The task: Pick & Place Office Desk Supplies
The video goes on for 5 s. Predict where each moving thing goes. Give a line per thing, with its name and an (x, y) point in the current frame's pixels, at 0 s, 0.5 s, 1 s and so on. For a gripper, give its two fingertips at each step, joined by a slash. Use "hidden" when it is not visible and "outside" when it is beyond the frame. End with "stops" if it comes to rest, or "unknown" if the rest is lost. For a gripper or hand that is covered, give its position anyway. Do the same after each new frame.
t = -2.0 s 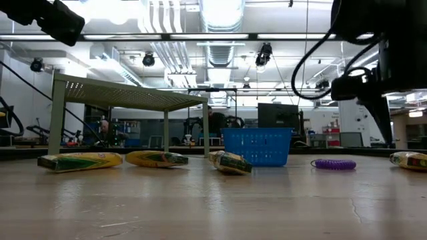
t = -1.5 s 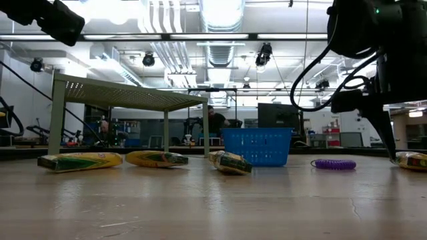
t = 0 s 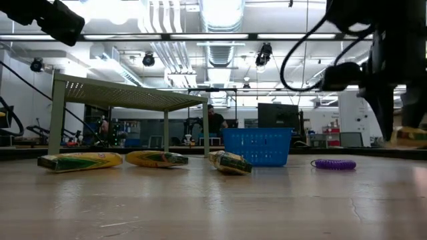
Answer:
yellow and green crayon box: (410, 139) (398, 87) (426, 72) hidden hidden hidden hidden hidden hidden hidden hidden
robot's right gripper: (394, 138)/(407, 139) (391, 87)/(402, 90) outside outside outside outside outside outside outside outside (360, 23)/(384, 42)

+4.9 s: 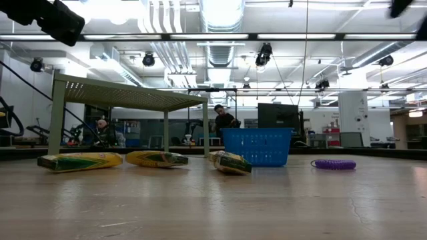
yellow and green crayon box: (230, 163) (230, 163) (230, 163) (230, 163) (230, 163) (230, 163) (228, 162) (225, 161) (223, 121) (221, 81) (220, 57)
robot's right gripper: (394, 19)/(419, 37) (238, 40)/(261, 62) (198, 90)/(226, 110) (210, 115)/(241, 124) (220, 135)/(250, 139) (217, 144)/(247, 149) (219, 155)/(249, 159) (222, 163)/(238, 166) (222, 162)/(237, 165) (215, 121)/(229, 126) (249, 24)/(259, 34)

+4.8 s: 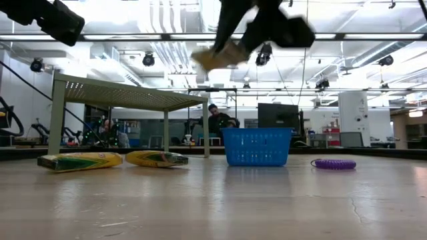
robot's right gripper: (223, 52)/(235, 61) outside/(302, 9) outside outside outside outside outside outside outside outside outside

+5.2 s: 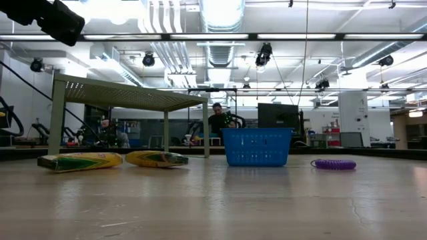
yellow and green crayon box: (157, 159) (157, 159) (157, 159) (157, 159) (157, 159) (155, 159) (155, 159) (153, 157) (149, 101) (215, 6) hidden
robot's right gripper: outside outside (192, 66)/(205, 71) (157, 116)/(179, 116) (155, 139)/(174, 138) (157, 157)/(175, 154) (157, 164)/(172, 161) (159, 163)/(169, 161) (155, 100)/(166, 103) (223, 1)/(229, 11) outside

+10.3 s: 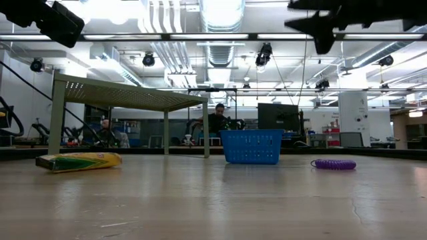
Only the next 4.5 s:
robot's left gripper: (75, 30)/(56, 19) (75, 30)/(56, 19) (77, 30)/(59, 20) (85, 21)/(74, 5) outside (103, 34)/(115, 21) (83, 78)/(100, 68) (66, 121)/(87, 114) (74, 136)/(91, 128) (66, 151)/(83, 145)
robot's right gripper: (287, 9)/(284, 24) (284, 28)/(282, 41) stops

